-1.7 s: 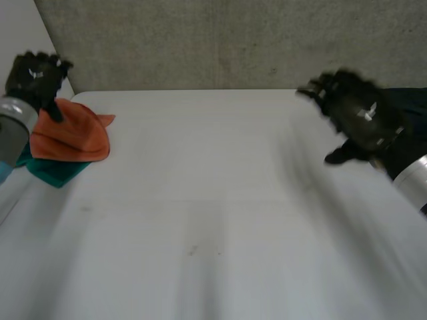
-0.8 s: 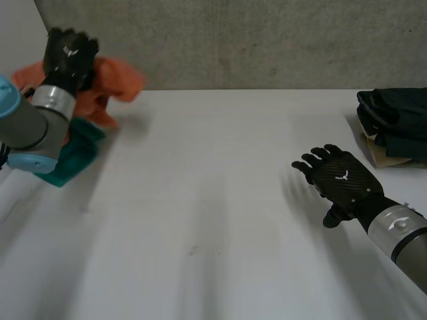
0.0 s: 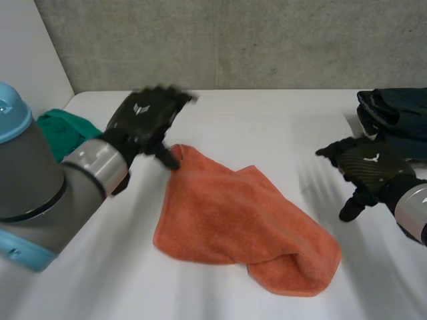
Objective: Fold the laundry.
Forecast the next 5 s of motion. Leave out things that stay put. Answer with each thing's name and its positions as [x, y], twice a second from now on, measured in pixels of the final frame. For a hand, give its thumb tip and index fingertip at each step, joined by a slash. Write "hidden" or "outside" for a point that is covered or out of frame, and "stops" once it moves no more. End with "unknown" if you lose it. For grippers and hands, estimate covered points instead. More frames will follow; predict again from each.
orange towel: [245, 225] [248, 222] [249, 225] [246, 243] [246, 243] [246, 243] [234, 200] [217, 182] [204, 168] [207, 169] [209, 170]
left robot hand: [177, 167]/[196, 99] [182, 210]/[196, 164] [182, 227]/[193, 198] [162, 167]/[176, 127] [155, 209]/[165, 149] [165, 201]/[173, 181] [164, 117]/[170, 97] [155, 181]/[170, 137] [144, 231]/[166, 172] [131, 226]/[147, 183] [117, 221]/[128, 193]
right robot hand: [343, 217]/[317, 153] [312, 214]/[290, 176] [281, 230]/[258, 201] [265, 281]/[225, 215] [295, 187]/[253, 140] [268, 179]/[250, 158] [286, 107]/[275, 90] [300, 164]/[285, 144] [316, 208]/[298, 185] [334, 199]/[319, 176] [353, 191]/[340, 167]

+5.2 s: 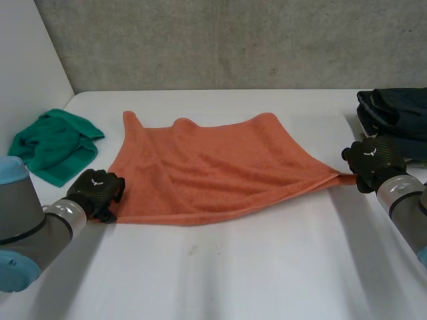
orange towel: [210, 170] [210, 171] [210, 171] [210, 170] [210, 169] [210, 168] [210, 167] [210, 167] [207, 164] [193, 142] [179, 120]
left robot hand: [112, 219]/[120, 197] [110, 222]/[121, 195] [108, 225]/[122, 193] [109, 220]/[121, 190] [112, 205]/[120, 185] [109, 203]/[118, 184] [107, 202]/[116, 184] [105, 208]/[114, 189] [102, 203]/[111, 183] [91, 128]/[99, 113] [81, 54]/[87, 42]
right robot hand: [360, 188]/[348, 163] [360, 189]/[348, 164] [360, 190]/[347, 165] [360, 191]/[347, 166] [360, 191]/[348, 166] [359, 192]/[347, 166] [359, 192]/[346, 167] [359, 193]/[346, 167] [361, 180]/[349, 155] [374, 119]/[362, 100] [386, 57]/[376, 44]

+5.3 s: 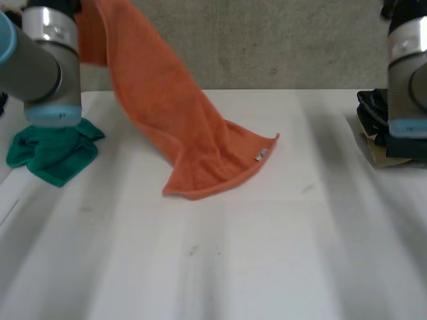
orange towel: [170, 107] [160, 130] [137, 110] [133, 111] [131, 129] [189, 176] [198, 174] [207, 171] [231, 164] [231, 109] [222, 108]
left robot hand: [75, 10]/[80, 0] [81, 61]/[88, 40] [72, 13]/[81, 0] outside outside [92, 123]/[100, 98] [81, 131]/[89, 106] [69, 138]/[78, 114] [64, 145]/[75, 122] [94, 73]/[102, 53] [96, 118]/[106, 98]
right robot hand: [394, 20]/[384, 10] [263, 196]/[254, 141] [182, 209]/[175, 157] [169, 204]/[159, 165] [207, 182]/[192, 154] [344, 130]/[327, 108] [365, 135]/[349, 113] [385, 141]/[370, 118] [419, 113]/[412, 89] [377, 56]/[366, 31] [349, 114]/[336, 96]

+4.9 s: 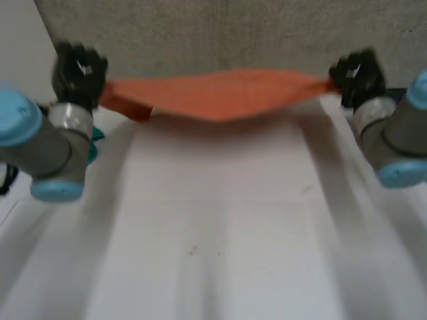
orange towel: [220, 93] [232, 166] [242, 202] [250, 189] [258, 189] [259, 189] [258, 189] [282, 195] [300, 202] [244, 203] [244, 203]
left robot hand: [95, 103]/[104, 83] [100, 178]/[112, 158] [114, 199]/[125, 181] [133, 161]/[145, 135] [135, 163]/[153, 116] [131, 173]/[149, 115] [132, 183]/[150, 121] [134, 181]/[152, 115] [133, 175]/[152, 101] [129, 172]/[147, 96] [191, 191]/[216, 123]
right robot hand: [345, 100]/[333, 81] [365, 169]/[349, 153] [366, 191]/[351, 176] [362, 159]/[347, 126] [384, 153]/[367, 105] [389, 165]/[376, 129] [389, 200]/[369, 159] outside [424, 173]/[410, 160] [177, 223]/[165, 210] [302, 232]/[276, 177]

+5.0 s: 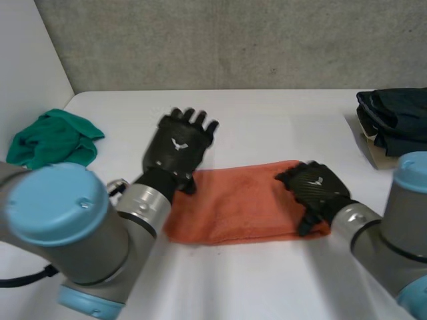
orange towel: [244, 203] [226, 207] [220, 209] [218, 211] [216, 211] [215, 210] [212, 198] [250, 138] [380, 58] [402, 82] [400, 99]
left robot hand: [191, 191]/[216, 123] [149, 184]/[167, 111] [175, 188]/[190, 118] [193, 219]/[204, 156] [199, 204]/[224, 136] [210, 188]/[244, 113] [208, 187]/[245, 116] [212, 169]/[252, 92] [221, 159]/[263, 74] [225, 168]/[267, 85] [192, 121]/[207, 45]
right robot hand: [302, 232]/[276, 177] [217, 240]/[192, 205] [222, 222]/[200, 175] [257, 210]/[233, 158] [245, 239]/[214, 185] [232, 253]/[199, 197] [226, 230]/[198, 187] [264, 148]/[243, 115] outside outside outside

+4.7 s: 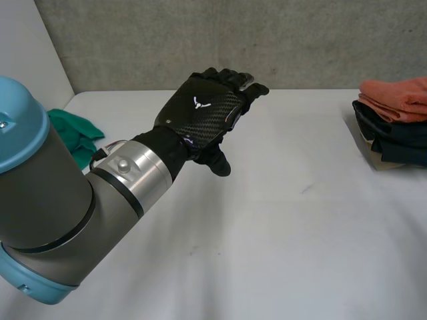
green towel: [56, 147] [56, 147] [56, 147] [58, 146] [97, 154] [260, 213] [261, 215] [261, 216] [254, 210] [230, 203] [213, 207]
left robot hand: [225, 173]/[268, 91] [169, 87]/[167, 15] [63, 115]/[68, 65] [68, 136]/[77, 119] [99, 133]/[113, 103] [236, 207]/[269, 136] [207, 199]/[233, 148] [179, 192]/[197, 160] [156, 173]/[169, 151] [138, 163]/[152, 137] [130, 180]/[143, 145]
right robot hand: outside outside [322, 148]/[295, 76] [305, 223]/[271, 164] [313, 209]/[285, 148] [322, 183]/[308, 116] [291, 182]/[272, 126] [260, 181]/[236, 137] [245, 163]/[223, 134] [285, 164]/[267, 146] [337, 202]/[315, 180]

